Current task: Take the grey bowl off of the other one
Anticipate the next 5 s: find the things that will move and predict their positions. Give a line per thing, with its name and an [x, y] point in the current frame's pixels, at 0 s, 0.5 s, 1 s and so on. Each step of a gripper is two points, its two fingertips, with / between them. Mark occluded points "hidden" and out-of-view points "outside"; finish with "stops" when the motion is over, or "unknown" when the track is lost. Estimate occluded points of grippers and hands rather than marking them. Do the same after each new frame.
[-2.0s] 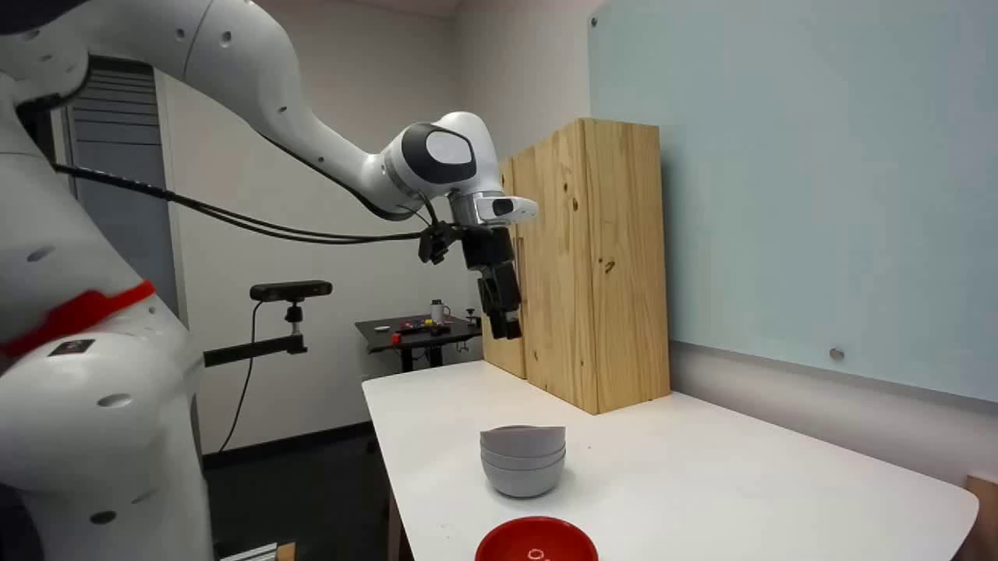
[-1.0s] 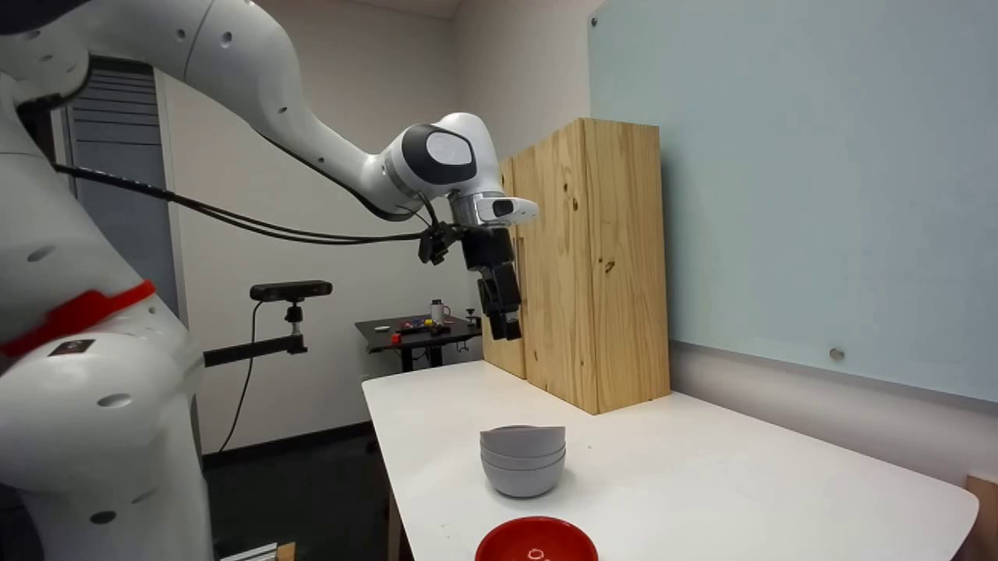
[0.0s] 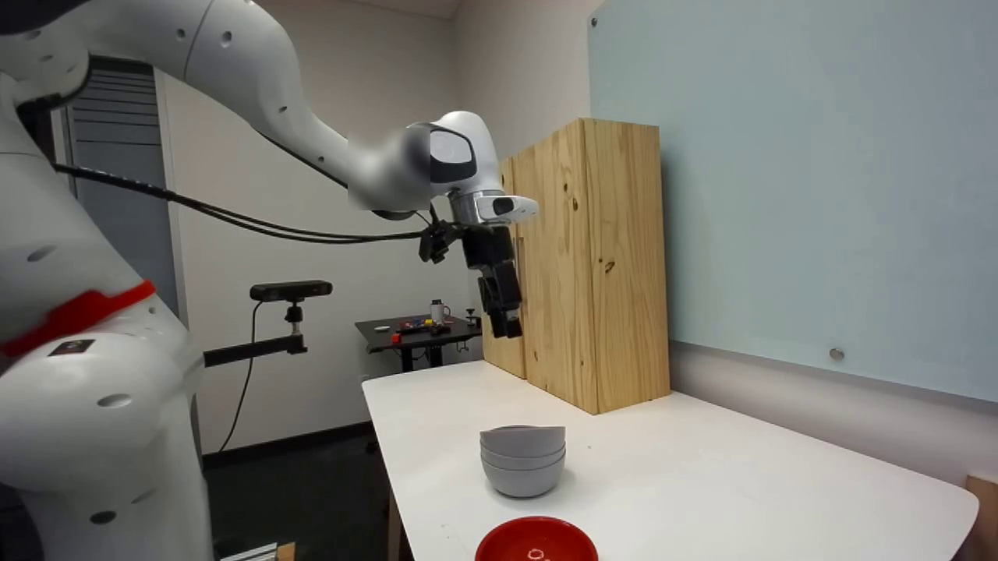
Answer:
grey bowl: [522, 450] [522, 450] [522, 450] [522, 450] [522, 450] [522, 450] [522, 450] [522, 450] [523, 450] [522, 451] [502, 452]
gripper: [518, 334]/[504, 335] [539, 314]/[519, 312] [554, 354]/[531, 342] [536, 385]/[516, 364] [545, 396]/[524, 379] [555, 416]/[532, 401] [561, 425]/[538, 409] [551, 441]/[530, 420] [544, 453]/[521, 434] [536, 460]/[517, 446] [521, 473]/[516, 470]

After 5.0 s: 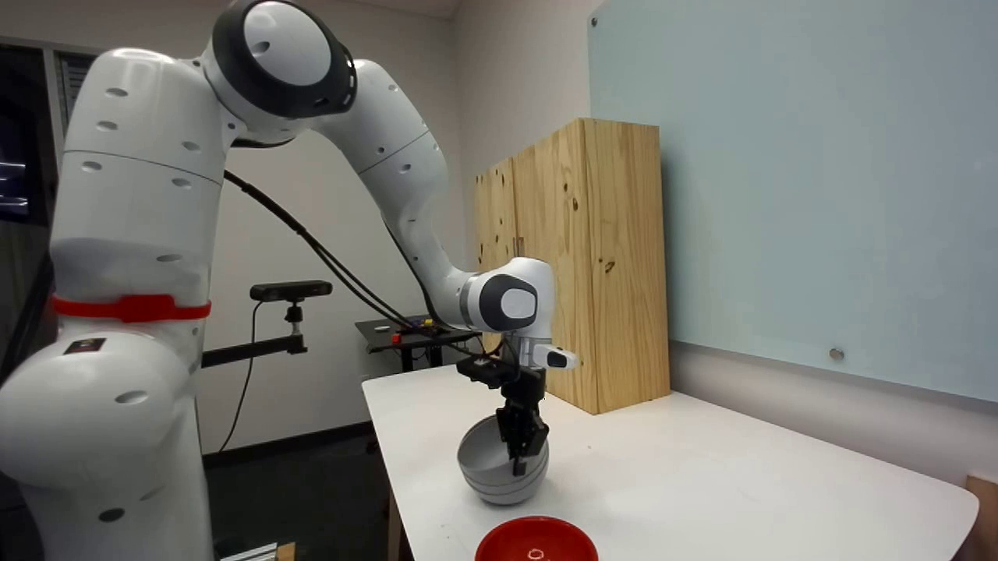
grey bowl: [502, 452] [496, 447] [495, 430] [504, 411] [533, 376] [573, 374] [588, 383] [592, 407] [595, 438] [591, 456] [594, 477]
gripper: [521, 473]/[516, 470] [520, 459]/[517, 458] [517, 424]/[514, 423] [523, 406]/[520, 405] [550, 364]/[548, 364] [592, 364]/[590, 364] [601, 381]/[599, 379] [603, 408]/[602, 406] [611, 447]/[609, 445] [603, 469]/[601, 465] [608, 492]/[606, 489]

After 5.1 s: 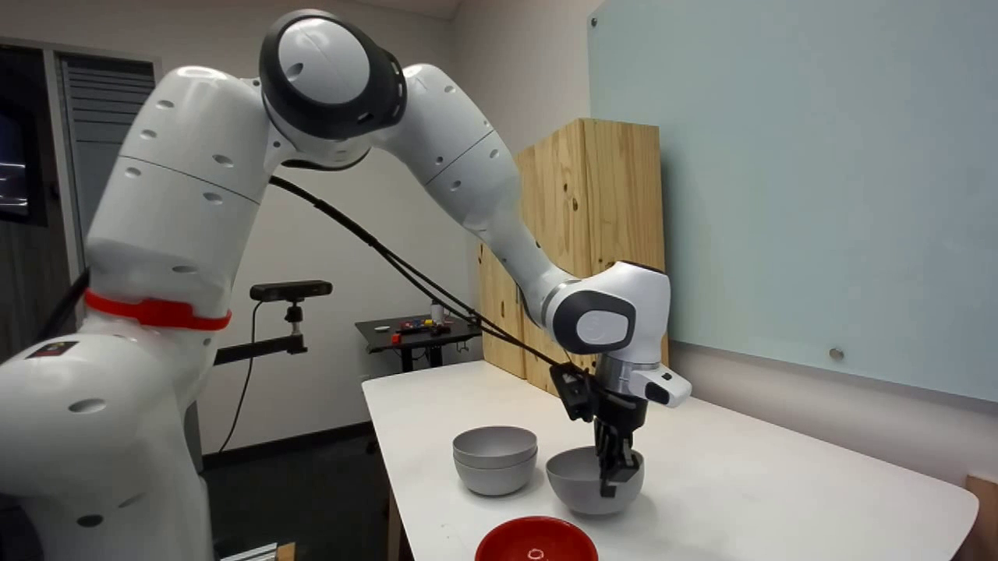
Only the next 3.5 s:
gripper: [608, 495]/[606, 491] [608, 512]/[606, 507] [610, 515]/[596, 489] [604, 466]/[582, 442] [581, 408]/[559, 395] [575, 386]/[553, 376] stops

